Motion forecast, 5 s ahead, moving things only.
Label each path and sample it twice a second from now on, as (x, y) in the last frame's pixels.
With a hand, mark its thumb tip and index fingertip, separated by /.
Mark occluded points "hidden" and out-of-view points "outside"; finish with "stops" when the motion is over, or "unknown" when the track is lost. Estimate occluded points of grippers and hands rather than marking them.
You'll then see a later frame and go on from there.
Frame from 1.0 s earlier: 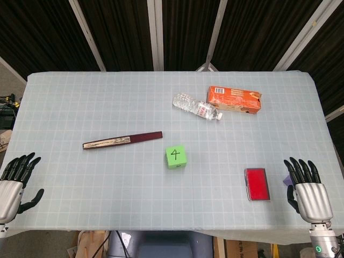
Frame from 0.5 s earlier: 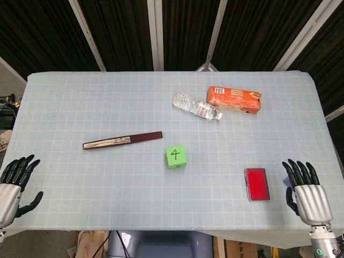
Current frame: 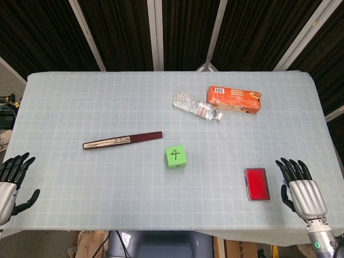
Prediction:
green numbered cube: (176, 157) (176, 157) (176, 157) (176, 157) (176, 157) (176, 157) (176, 159) (177, 161) (178, 166) (179, 168) (175, 174)
right robot hand: (284, 186)/(276, 161) (249, 167)/(238, 146) (217, 156)/(207, 138) (191, 153)/(185, 138) (189, 153)/(182, 138) (189, 155)/(183, 140) (189, 157)/(181, 144) (191, 160)/(183, 148) (195, 170)/(187, 156) (201, 178)/(191, 163) (196, 189)/(186, 179)

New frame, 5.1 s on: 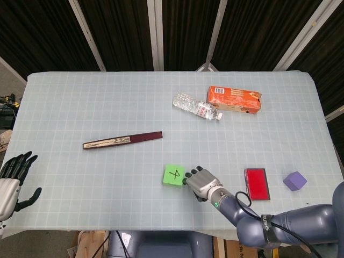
green numbered cube: (174, 176) (170, 180) (167, 179) (164, 175) (162, 167) (161, 164) (159, 159) stops
right robot hand: (195, 192)/(184, 183) (183, 202)/(174, 197) (172, 201)/(162, 199) (165, 198)/(151, 195) (161, 188)/(147, 185) (155, 185)/(142, 182) (149, 177)/(137, 175) (155, 175)/(143, 173) (180, 178)/(167, 176) (233, 155)/(219, 140) (285, 181)/(271, 157)

